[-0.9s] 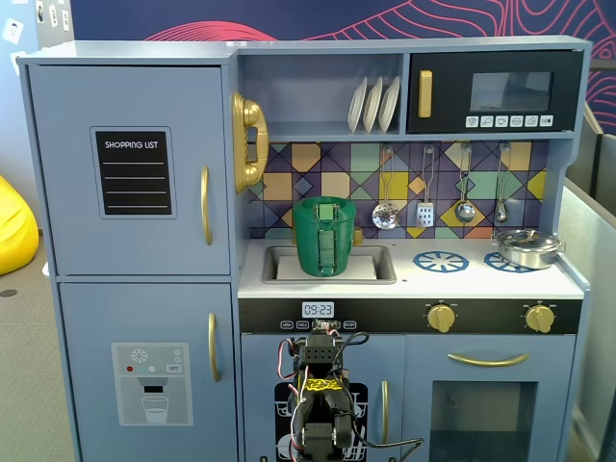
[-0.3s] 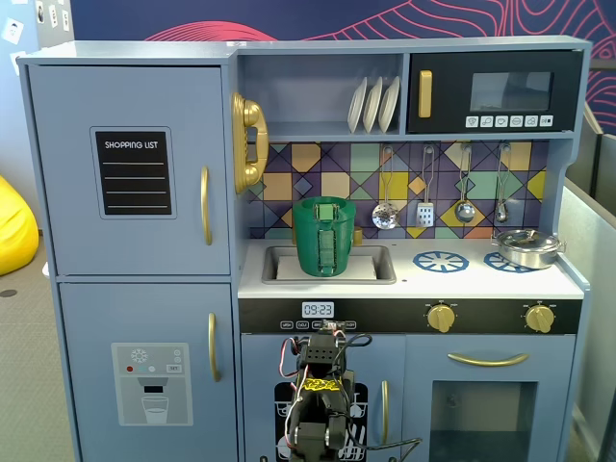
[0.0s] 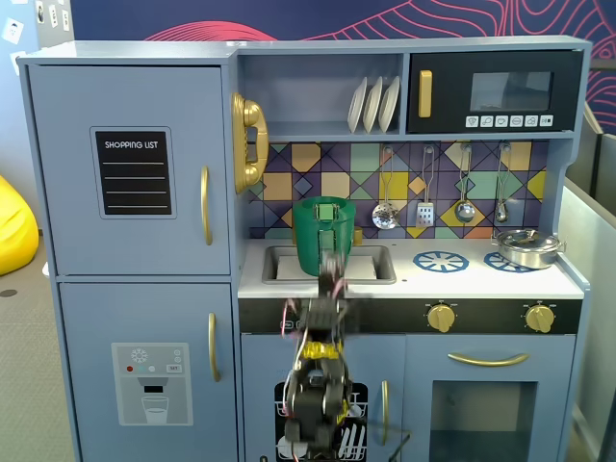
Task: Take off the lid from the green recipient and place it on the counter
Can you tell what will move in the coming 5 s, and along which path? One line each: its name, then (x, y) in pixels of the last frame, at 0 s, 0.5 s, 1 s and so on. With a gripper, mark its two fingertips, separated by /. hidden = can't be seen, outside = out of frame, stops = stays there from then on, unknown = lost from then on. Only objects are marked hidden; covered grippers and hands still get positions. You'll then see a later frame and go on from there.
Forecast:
green plastic lid: (323, 208) (323, 208) (323, 208) (323, 208) (323, 208) (321, 197) (385, 193) (438, 208) (441, 251) (438, 261) (435, 265)
black robot gripper: (321, 285)/(339, 285) (309, 220)/(336, 220) (312, 214)/(338, 214) (314, 211)/(338, 211) (317, 210)/(337, 210) (316, 200)/(331, 200) (373, 196)/(388, 198) (421, 210)/(436, 215) (423, 252)/(439, 256) (421, 260)/(437, 264) (417, 262)/(434, 267)

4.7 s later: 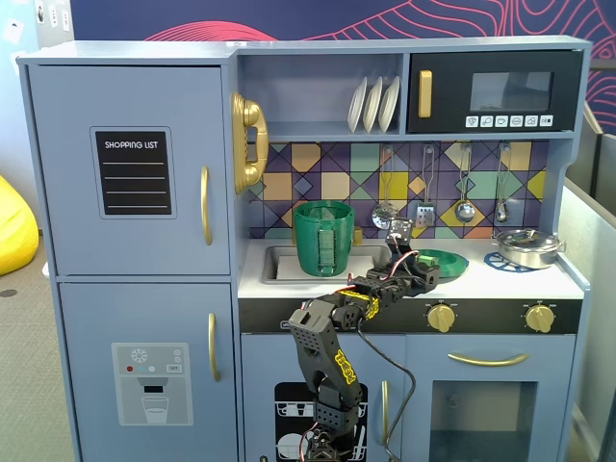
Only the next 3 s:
black robot gripper: (421, 263)/(436, 268) (415, 262)/(433, 267) (401, 268)/(420, 272) (356, 296)/(370, 298) (320, 324)/(329, 324) (320, 332)/(328, 332) (320, 332)/(328, 332)

